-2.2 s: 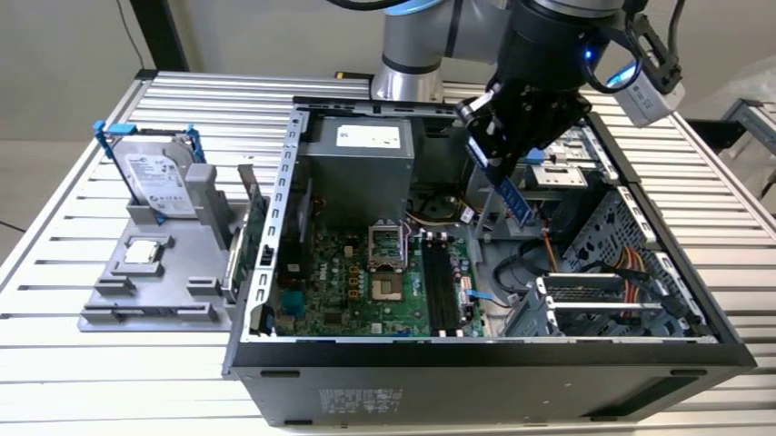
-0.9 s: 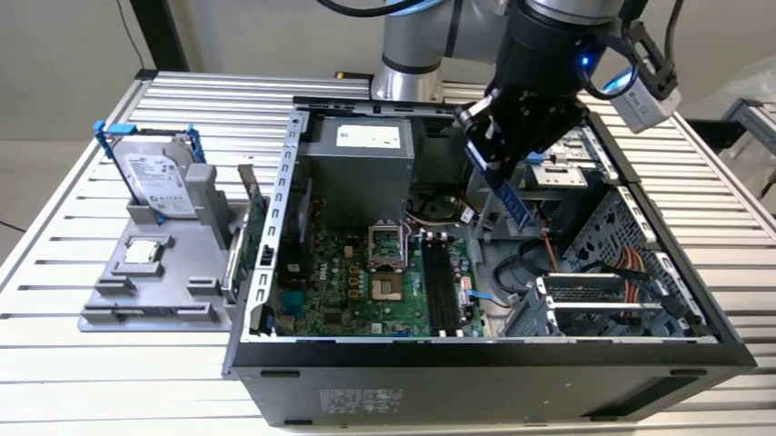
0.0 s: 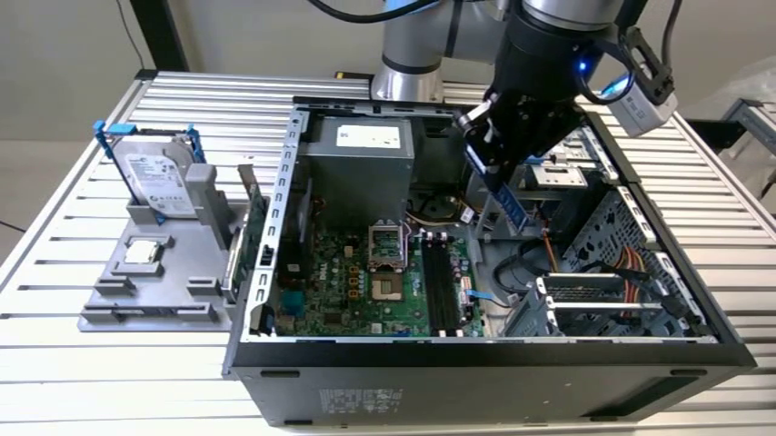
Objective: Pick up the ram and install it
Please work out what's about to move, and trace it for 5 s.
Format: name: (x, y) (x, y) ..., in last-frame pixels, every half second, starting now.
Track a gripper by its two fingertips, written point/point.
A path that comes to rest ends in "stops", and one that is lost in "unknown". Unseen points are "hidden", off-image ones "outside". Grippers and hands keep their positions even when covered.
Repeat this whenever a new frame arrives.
blue RAM stick: (497, 188) (496, 190) (496, 192) (495, 194) (495, 195) (494, 197) (493, 199) (493, 200) stops
gripper: (495, 184)/(495, 184) (495, 186)/(495, 186) (494, 188)/(494, 188) (494, 189)/(494, 189) (493, 191)/(493, 191) (493, 193)/(493, 193) (493, 194)/(493, 194) (492, 196)/(492, 196) stops

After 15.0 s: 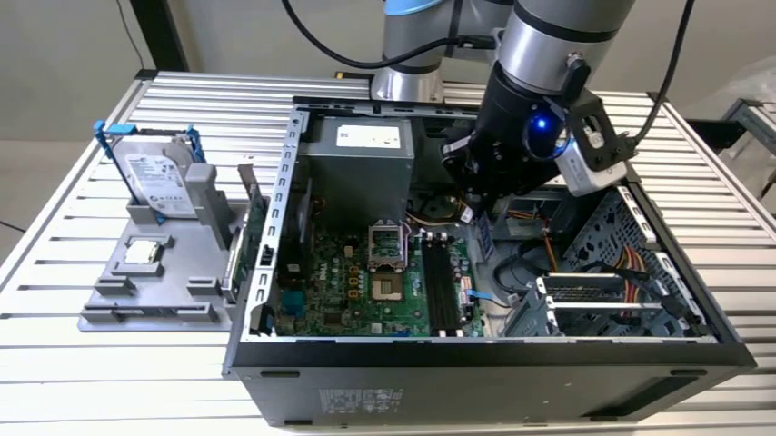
blue RAM stick: (479, 224) (478, 227) (478, 230) (477, 234) (477, 237) (476, 240) (475, 242) (475, 245) (474, 248) (473, 251) (472, 255)
gripper: (480, 212)/(480, 212) (480, 214)/(480, 214) (480, 217)/(480, 217) (480, 222)/(480, 222) (480, 226)/(480, 226) (480, 229)/(480, 229) (479, 233)/(479, 233) (479, 236)/(479, 236) (477, 239)/(477, 239) (476, 242)/(476, 242) (475, 246)/(475, 246)

